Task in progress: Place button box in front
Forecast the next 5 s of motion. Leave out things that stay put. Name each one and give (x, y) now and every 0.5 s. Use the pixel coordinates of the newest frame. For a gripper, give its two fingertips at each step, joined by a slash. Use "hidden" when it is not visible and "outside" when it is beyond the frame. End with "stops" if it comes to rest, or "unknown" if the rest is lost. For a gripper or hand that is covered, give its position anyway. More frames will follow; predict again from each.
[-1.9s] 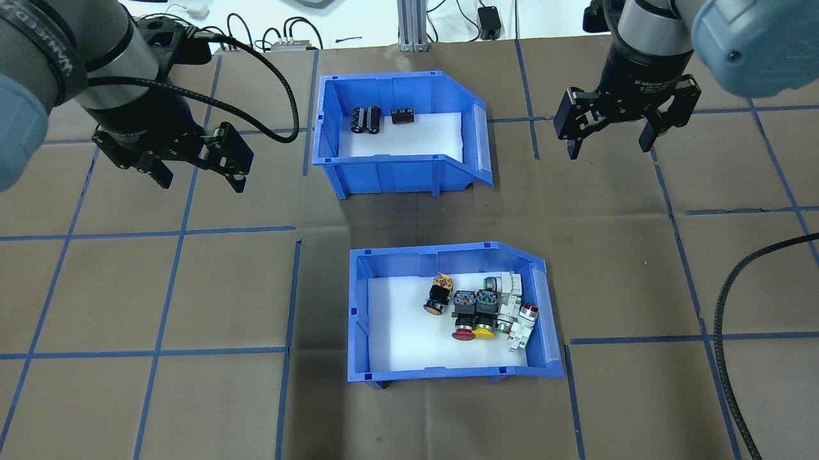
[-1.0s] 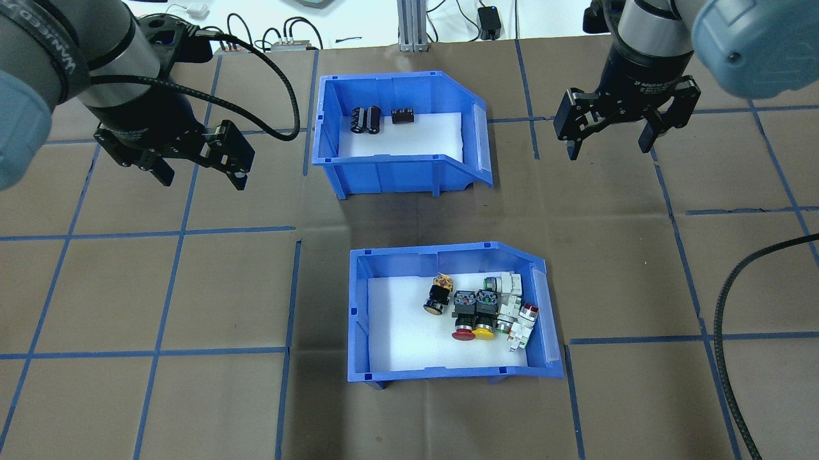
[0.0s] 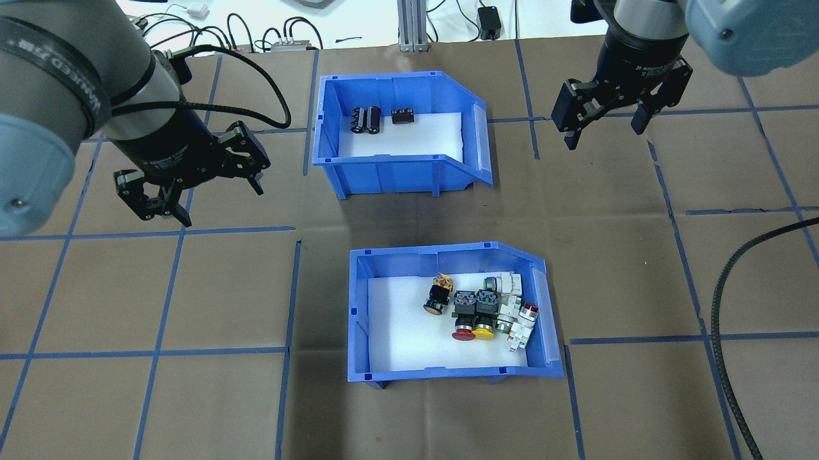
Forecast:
blue bin with black capacitors: (401, 134) (401, 134) (401, 134) (401, 134) (401, 134) (401, 134) (401, 134) (401, 134) (401, 134) (406, 128) (460, 90)
robot's left gripper: (196, 229)/(260, 197) (264, 312)/(306, 253) (342, 380)/(359, 312) (386, 405)/(392, 339) (404, 402)/(407, 338) (427, 404)/(429, 342) (428, 422)/(431, 360) (430, 419)/(431, 369) (431, 412)/(432, 373) (434, 393)/(434, 386) (445, 368)/(445, 368)
robot's right gripper: (570, 141)/(631, 125) (556, 106)/(603, 77) (497, 84)/(528, 45) (420, 111)/(436, 69) (384, 153)/(391, 112) (374, 181)/(379, 139) (381, 193)/(385, 152) (387, 190)/(389, 160) (387, 172)/(387, 169) (392, 161)/(392, 160) (444, 121)/(444, 121)

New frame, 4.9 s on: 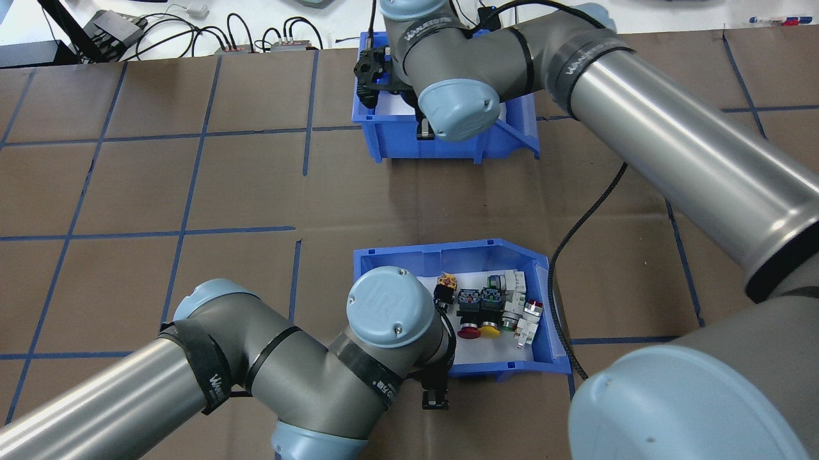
blue bin with push buttons: (459, 309) (426, 276) (396, 239) (385, 185) (416, 127) (439, 118) (446, 122) stops
blue bin with black capacitors: (444, 96) (522, 69) (566, 68) (615, 87) (664, 132) (680, 147) (683, 153) (681, 162) (674, 184) (640, 212) (582, 249)
robot's left gripper: (443, 375)/(443, 375) (414, 339)/(414, 339) (364, 288)/(364, 288) (370, 211)/(370, 211) (408, 164)/(408, 164) (424, 156)/(424, 153) (431, 172)/(429, 143) (431, 169)/(426, 127) (404, 154)/(408, 107) (303, 154)/(334, 108) (223, 159)/(282, 132)
robot's right gripper: (430, 130)/(430, 130) (510, 99)/(510, 98) (586, 97)/(586, 96) (642, 130)/(641, 129) (686, 181)/(685, 180) (704, 193)/(704, 193) (701, 197)/(701, 196) (699, 206)/(698, 205) (685, 247)/(685, 246) (634, 276)/(634, 275) (577, 311)/(577, 310)

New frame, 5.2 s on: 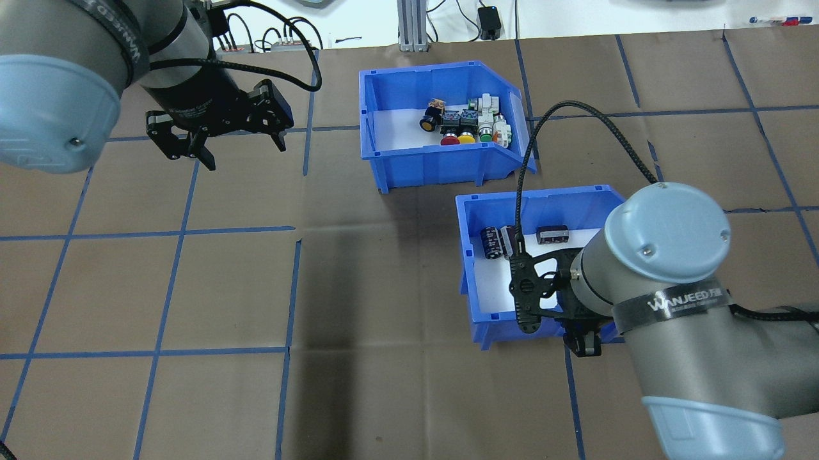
blue bin with black capacitors: (555, 264) (525, 277) (507, 287) (480, 282) (468, 289) stops
robot's left gripper: (217, 164)/(281, 147) (215, 188)/(280, 184) (211, 188)/(274, 192) (203, 187)/(267, 191) (175, 197)/(240, 203) (166, 212)/(231, 217) (163, 215)/(228, 220) (162, 210)/(227, 216) (165, 206)/(230, 212) (169, 205)/(235, 211) (178, 204)/(243, 210)
robot's right gripper: (562, 318)/(561, 317) (525, 335)/(525, 334) (499, 346)/(499, 345) (469, 341)/(469, 340) (453, 376)/(453, 319) (452, 372)/(453, 312) (470, 323)/(476, 262) (526, 224)/(549, 167) (582, 160)/(633, 122) (580, 144)/(645, 134) (579, 148)/(648, 149)

